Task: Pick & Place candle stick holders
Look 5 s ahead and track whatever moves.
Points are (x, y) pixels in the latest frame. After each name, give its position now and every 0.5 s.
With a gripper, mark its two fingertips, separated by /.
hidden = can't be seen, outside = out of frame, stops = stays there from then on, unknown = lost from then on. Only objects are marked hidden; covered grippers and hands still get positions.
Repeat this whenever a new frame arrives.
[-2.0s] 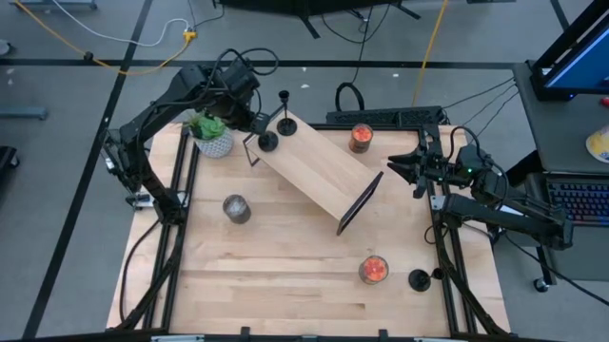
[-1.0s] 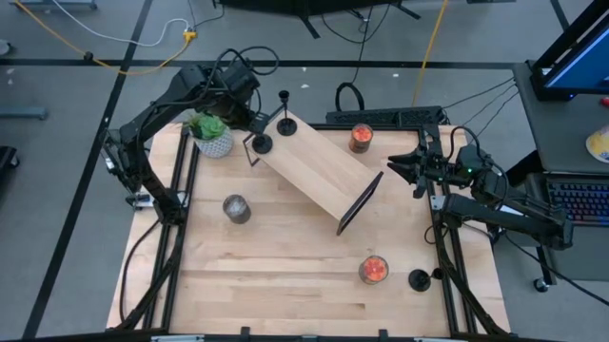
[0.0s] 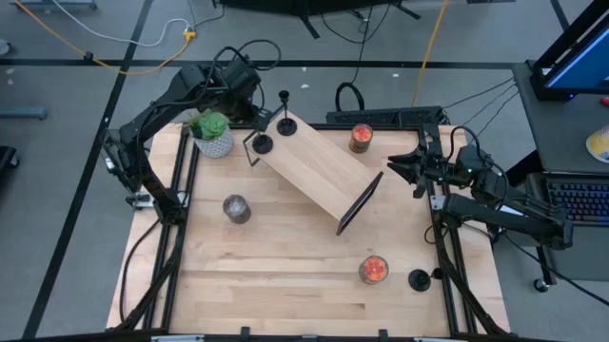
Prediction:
robot's left gripper: (252, 118)/(255, 119) (247, 112)/(257, 116) (235, 104)/(247, 109) (217, 112)/(229, 119) (228, 145)/(240, 151) (227, 183)/(241, 189) (249, 205)/(260, 214) (270, 222)/(279, 232) (270, 226)/(278, 237) (257, 222)/(262, 232) (252, 218)/(256, 228)
robot's right gripper: (388, 163)/(388, 158) (388, 163)/(388, 158) (388, 163)/(388, 158) (388, 163)/(388, 158) (388, 163)/(388, 158) (388, 163)/(388, 158) (388, 162)/(388, 158) (388, 165)/(387, 162) (408, 192)/(402, 187) (411, 203)/(403, 198) (406, 229)/(405, 226)

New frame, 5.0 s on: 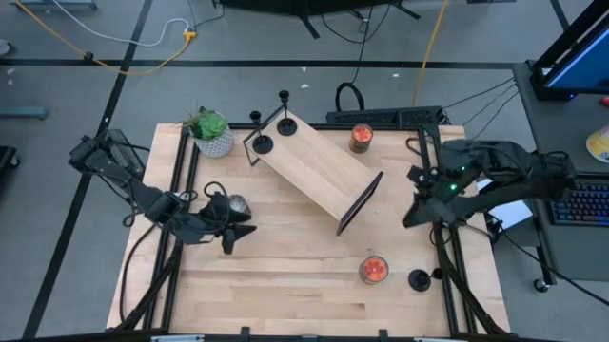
robot's right gripper: (406, 229)/(405, 226) (428, 252)/(432, 251) (433, 269)/(438, 268) (436, 273)/(441, 272) (438, 272)/(443, 270) (437, 274)/(442, 271) (449, 277)/(454, 273) (457, 274)/(463, 271) (448, 273)/(454, 270) (444, 268)/(451, 266) (443, 270)/(449, 267)

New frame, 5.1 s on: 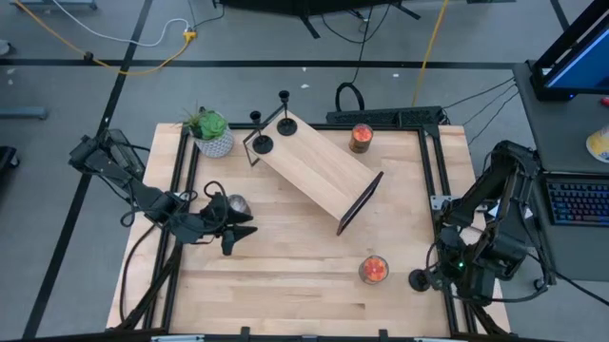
black candlestick holder: (425, 278) (425, 278) (426, 278) (422, 265) (403, 248) (353, 234) (330, 199) (321, 185) (314, 189) (308, 194) (305, 196)
robot's left gripper: (254, 218)/(257, 229) (254, 218)/(257, 229) (254, 218)/(257, 229) (254, 218)/(257, 229) (254, 218)/(257, 229) (254, 218)/(257, 229) (254, 218)/(258, 229) (267, 204)/(269, 217) (289, 188)/(295, 203) (309, 176)/(316, 192) (322, 176)/(327, 192)
robot's right gripper: (440, 273)/(446, 271) (436, 271)/(440, 270) (436, 266)/(437, 265) (437, 256)/(437, 256) (422, 244)/(423, 244) (375, 231)/(376, 231) (354, 191)/(355, 191) (338, 174)/(338, 173) (330, 178)/(330, 178) (328, 184)/(328, 183) (329, 187)/(329, 186)

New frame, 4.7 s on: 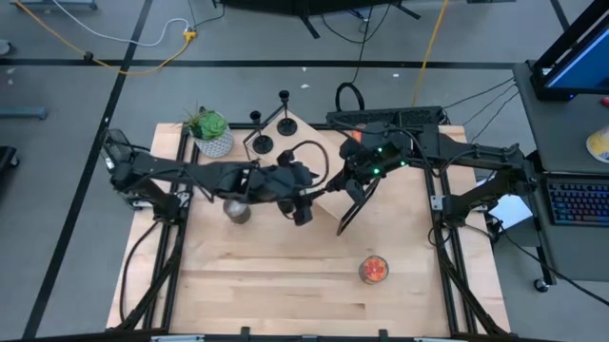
black candlestick holder: (305, 196) (305, 196) (305, 196) (305, 197) (303, 192) (306, 170) (305, 145) (297, 141) (291, 137) stops
robot's left gripper: (319, 175)/(324, 191) (320, 179)/(324, 192) (323, 189)/(323, 190) (319, 190)/(319, 191) (315, 188)/(315, 189) (317, 164)/(318, 164) (318, 130)/(318, 130) (303, 129)/(304, 129) (297, 122)/(297, 122) stops
robot's right gripper: (328, 186)/(328, 185) (329, 186)/(329, 186) (329, 186)/(329, 185) (328, 187)/(329, 183) (331, 183)/(332, 179) (355, 173)/(355, 168) (373, 181)/(372, 176) (377, 196)/(376, 190) stops

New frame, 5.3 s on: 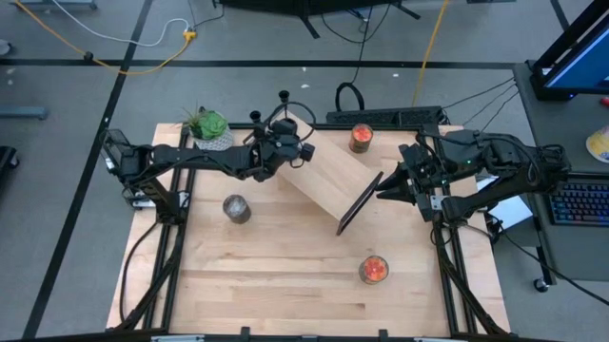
robot's left gripper: (294, 124)/(296, 125) (292, 124)/(295, 125) (291, 122)/(296, 125) (286, 122)/(298, 127) (285, 123)/(298, 128) (281, 120)/(294, 126) (274, 127)/(287, 134) (259, 173)/(268, 182) (237, 203)/(246, 210) (213, 199)/(224, 205) (214, 200)/(225, 205)
robot's right gripper: (377, 196)/(376, 191) (377, 196)/(375, 190) (377, 196)/(375, 190) (377, 196)/(375, 190) (377, 196)/(375, 190) (376, 196)/(375, 190) (377, 197)/(376, 191) (380, 211)/(379, 206) (379, 240)/(379, 236) (390, 248)/(391, 244) (398, 232)/(397, 227)

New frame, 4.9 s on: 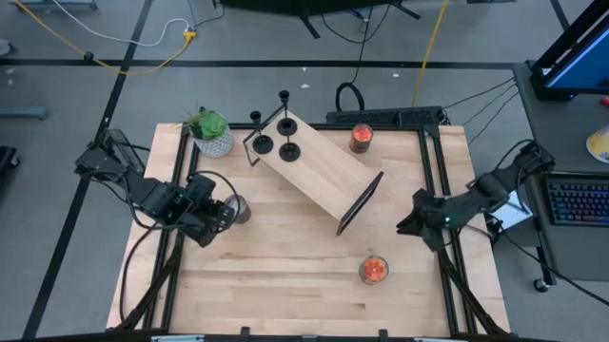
robot's left gripper: (214, 200)/(225, 205) (220, 203)/(231, 208) (221, 201)/(233, 206) (223, 196)/(235, 201) (224, 192)/(235, 197) (224, 182)/(235, 187) (215, 187)/(229, 193) (210, 201)/(225, 207) (219, 206)/(231, 210) (224, 205)/(224, 205) (226, 205)/(226, 205)
robot's right gripper: (398, 232)/(398, 228) (398, 223)/(396, 218) (405, 195)/(405, 190) (396, 201)/(396, 197) (399, 200)/(399, 196) (390, 213)/(390, 208) stops

